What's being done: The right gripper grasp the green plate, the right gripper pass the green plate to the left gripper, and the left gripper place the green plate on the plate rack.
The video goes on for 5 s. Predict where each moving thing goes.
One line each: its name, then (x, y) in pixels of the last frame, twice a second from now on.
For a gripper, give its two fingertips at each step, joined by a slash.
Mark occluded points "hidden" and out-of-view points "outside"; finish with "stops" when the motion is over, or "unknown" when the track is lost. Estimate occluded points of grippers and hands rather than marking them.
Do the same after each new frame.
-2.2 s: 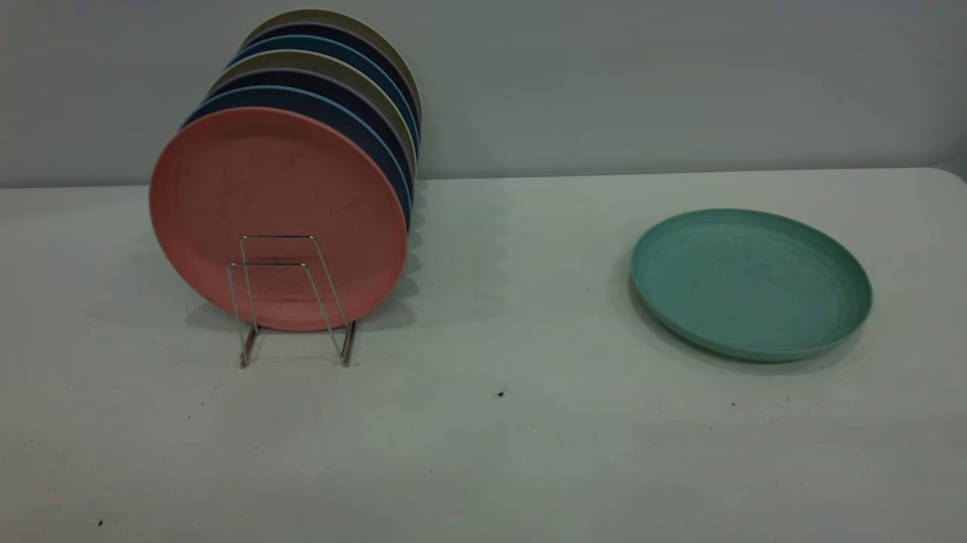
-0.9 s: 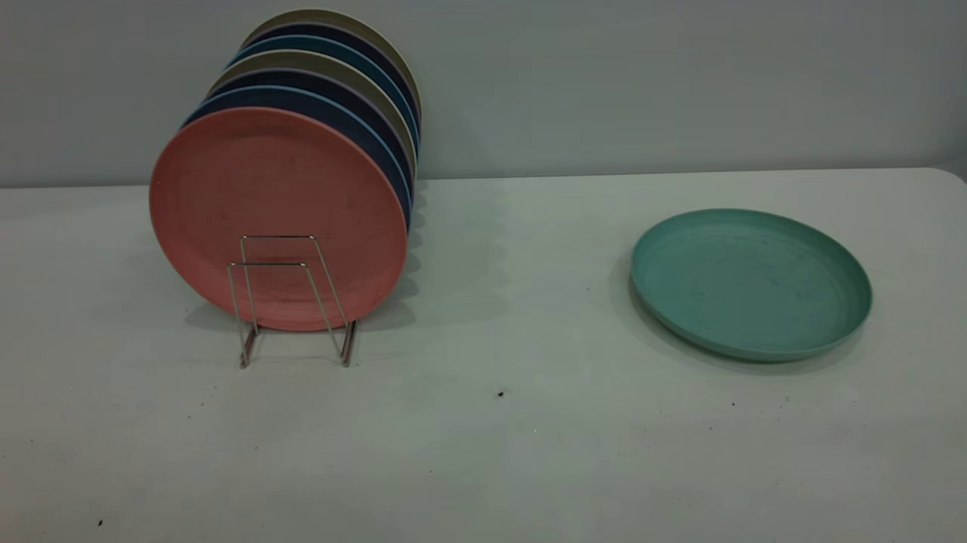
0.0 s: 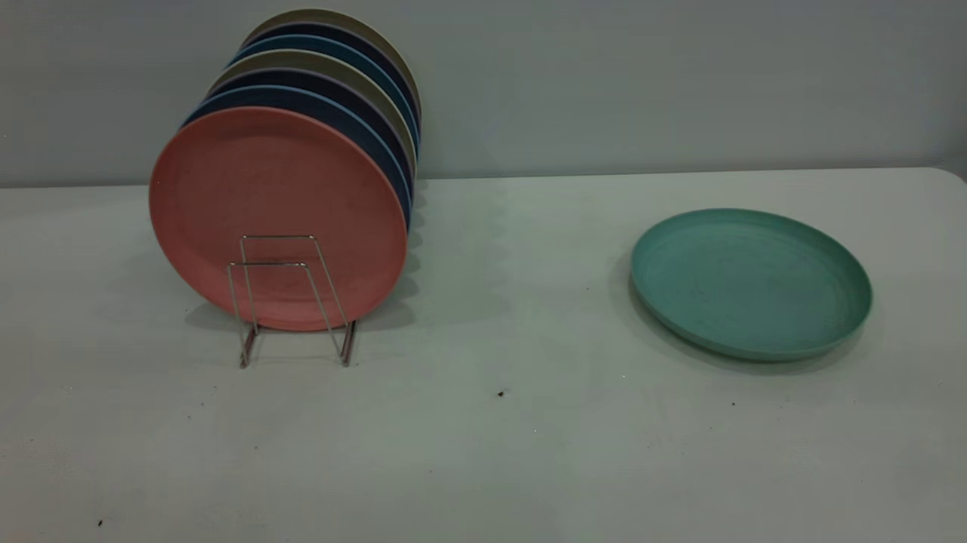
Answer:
green plate: (751, 284) (751, 284) (751, 284) (751, 284) (750, 283) (739, 281) (696, 277) (649, 272) (605, 268) (589, 252) (382, 129)
robot's left gripper: outside outside/(7, 92) (306, 161)/(363, 158) (381, 233)/(436, 235) (382, 227)/(437, 229) (383, 225)/(439, 226) (420, 218)/(476, 209) (486, 248)/(544, 241) (515, 247)/(525, 245) (507, 222)/(516, 222) (267, 33)/(273, 37)
robot's right gripper: outside (896, 183)/(965, 194) (794, 224)/(850, 240) (857, 256)/(903, 279) (835, 295)/(874, 317) (830, 306)/(840, 312) (770, 294)/(771, 295) (716, 253)/(717, 253) (699, 261)/(701, 263) (696, 122)/(716, 148) outside

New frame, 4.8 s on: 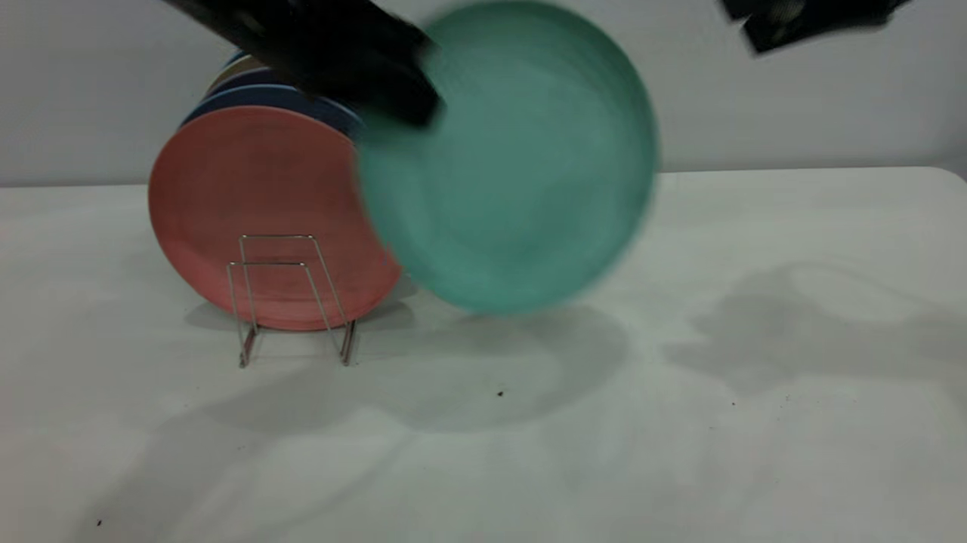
green plate: (508, 157) (246, 99) (174, 83) (195, 127) (223, 171) (243, 204) (252, 221) (261, 238) (264, 246) stops
robot's left gripper: (418, 107)/(425, 108) outside/(155, 3) outside (180, 35)/(178, 46) (209, 80)/(207, 90) (223, 116)/(221, 134) (202, 80)/(204, 127) outside outside outside outside
robot's right gripper: outside/(755, 33) outside/(941, 5) outside outside outside outside outside outside outside outside outside

